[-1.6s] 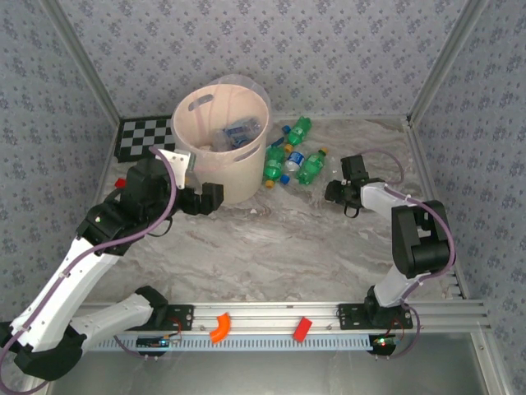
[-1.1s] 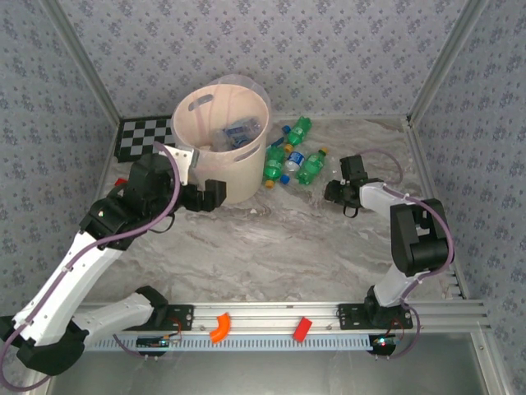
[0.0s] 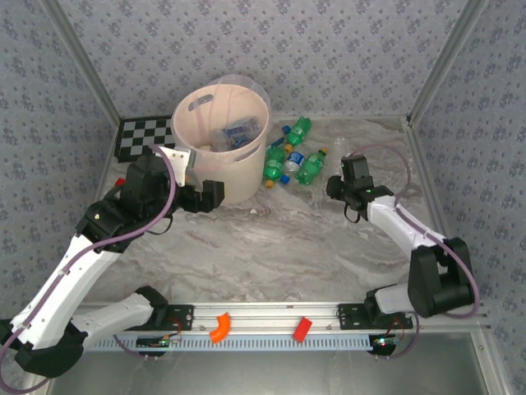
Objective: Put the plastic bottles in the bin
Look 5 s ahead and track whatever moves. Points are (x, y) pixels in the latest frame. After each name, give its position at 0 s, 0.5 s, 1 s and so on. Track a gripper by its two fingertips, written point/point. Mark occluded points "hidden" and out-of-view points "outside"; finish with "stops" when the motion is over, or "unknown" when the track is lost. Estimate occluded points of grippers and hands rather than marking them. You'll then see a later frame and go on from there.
clear bottle with white cap: (339, 160) (288, 159) (240, 157) (224, 137) (209, 117) (202, 110) (214, 131) (222, 143) stops
robot's left gripper: (185, 177)/(218, 181) (195, 168)/(223, 170) (220, 155)/(242, 156) (231, 150)/(246, 149) (211, 119)/(226, 116) (187, 98)/(199, 87) (183, 111)/(205, 89) (172, 111)/(196, 89) (167, 132)/(198, 121) (163, 164)/(195, 161) (160, 177)/(193, 176)
robot's right gripper: (333, 182)/(341, 184) (295, 178)/(303, 175) (252, 190)/(260, 184) (247, 191)/(257, 183) (250, 190)/(281, 168) (280, 192)/(312, 174) (288, 194)/(321, 177) (284, 188)/(317, 174) (301, 153)/(330, 155) (296, 119)/(312, 124) (310, 138)/(327, 144)

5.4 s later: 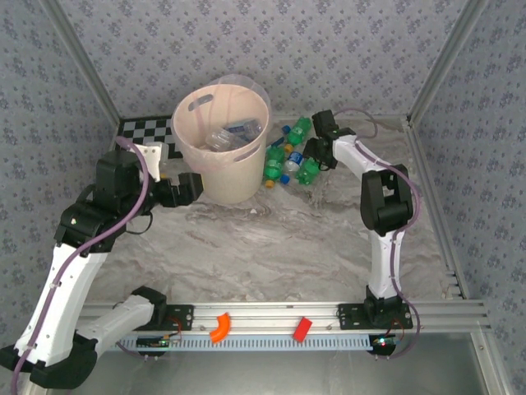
green bottle with yellow cap: (311, 167) (312, 170) (317, 170) (327, 157) (285, 124) (242, 108) (228, 115) (226, 133) (219, 141) (215, 141) (215, 141)
robot's left gripper: (163, 177)/(196, 176) (161, 175)/(193, 174) (159, 178)/(191, 174) (158, 177)/(189, 172) (157, 171)/(187, 162) (137, 184)/(167, 176) (127, 199)/(157, 191) (127, 202)/(157, 193) (145, 184)/(176, 175) (179, 166)/(209, 161) (180, 169)/(210, 167)
robot's right gripper: (311, 152)/(327, 158) (307, 161)/(324, 167) (310, 165)/(325, 172) (321, 152)/(336, 158) (275, 124)/(294, 124) (231, 108)/(249, 104) (213, 105)/(231, 100) (208, 111)/(231, 103) (214, 114)/(247, 101) (277, 103)/(310, 103) (292, 124)/(314, 131)

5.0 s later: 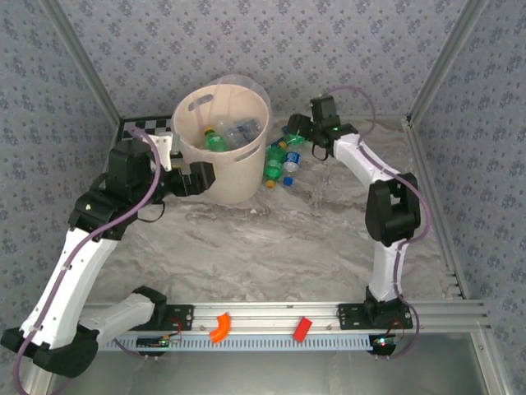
clear bottle with blue label: (292, 162) (292, 162) (293, 164) (299, 166) (308, 151) (293, 127) (257, 113) (233, 106) (228, 135) stops
robot's left gripper: (179, 168)/(209, 166) (183, 169)/(213, 168) (181, 169)/(211, 167) (179, 169)/(210, 168) (169, 168)/(201, 165) (147, 167)/(181, 158) (141, 169)/(173, 160) (135, 173)/(166, 164) (137, 173)/(169, 165) (160, 172)/(192, 168) (174, 168)/(204, 166)
robot's right gripper: (294, 121)/(317, 128) (285, 145)/(304, 152) (286, 155)/(303, 161) (290, 160)/(303, 165) (302, 151)/(316, 155) (289, 122)/(305, 124) (245, 108)/(260, 112) (218, 98)/(236, 105) (212, 101)/(239, 108) (235, 99)/(267, 106) (283, 98)/(305, 106)

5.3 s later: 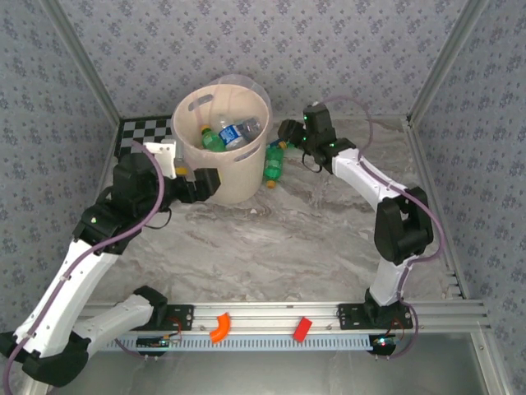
green bottle with yellow cap: (274, 165) (274, 165) (274, 165) (272, 165) (277, 164) (293, 142) (269, 139) (250, 140) (236, 141) (243, 134) (250, 126)
robot's left gripper: (184, 169)/(214, 168) (194, 168)/(224, 169) (194, 168)/(224, 169) (194, 168)/(224, 169) (193, 167)/(223, 169) (191, 167)/(221, 167) (211, 153)/(236, 150) (227, 143)/(247, 139) (226, 129)/(242, 125) (205, 93)/(220, 85) (220, 94)/(242, 82)
robot's right gripper: (284, 126)/(301, 133) (279, 160)/(290, 166) (268, 173)/(278, 179) (267, 175)/(276, 181) (274, 180)/(280, 183) (289, 165)/(297, 168) (275, 162)/(285, 161) (247, 175)/(257, 170) (242, 177)/(274, 161) (285, 169)/(319, 157) (301, 172)/(335, 163)

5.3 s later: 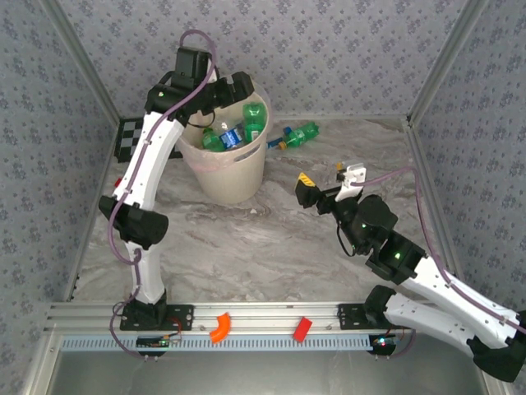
crumpled green bottle: (301, 135) (301, 135) (301, 135) (301, 135) (301, 135) (301, 135) (301, 135) (302, 136) (307, 138) (314, 139) (294, 127)
robot's left gripper: (218, 98)/(246, 85) (208, 96)/(237, 84) (198, 124)/(228, 116) (193, 150)/(223, 144) (186, 161)/(216, 156) (184, 161)/(214, 157) (184, 161)/(214, 157) (181, 160)/(212, 156) (181, 160)/(212, 156) (182, 161)/(213, 157) (186, 152)/(217, 149)
robot's right gripper: (303, 172)/(337, 164) (306, 162)/(338, 160) (311, 135)/(334, 143) (297, 141)/(307, 153) (283, 141)/(289, 152) (282, 138)/(287, 148) (282, 137)/(285, 146) (282, 139)/(285, 146) (287, 148)/(290, 155) (297, 161)/(302, 166) (292, 148)/(300, 150)

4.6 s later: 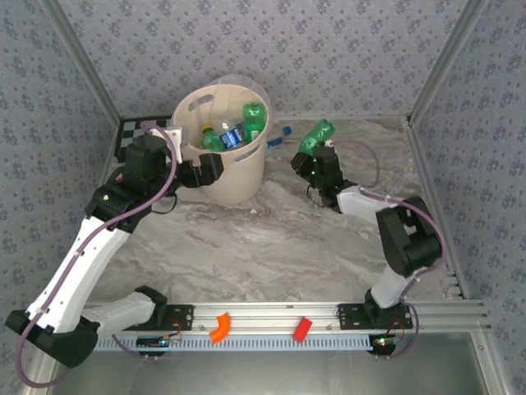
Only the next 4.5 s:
crumpled green bottle: (316, 139) (287, 123) (258, 106) (232, 123) (227, 128) (222, 121) (215, 93) (217, 73) (230, 94) (235, 107)
robot's left gripper: (185, 160)/(216, 156) (183, 147)/(215, 143) (187, 132)/(218, 130) (213, 119)/(238, 120) (211, 106)/(234, 107) (212, 99)/(229, 100) (198, 68)/(215, 65) (201, 52)/(217, 47) (221, 70)/(237, 67) (220, 85)/(240, 82)
robot's right gripper: (297, 156)/(303, 160) (286, 144)/(295, 144) (248, 137)/(258, 135) (228, 157)/(237, 152) (226, 162)/(234, 156) (225, 171)/(252, 154) (280, 147)/(310, 138) (297, 154)/(328, 148) (300, 157)/(330, 153) (302, 159)/(332, 155)

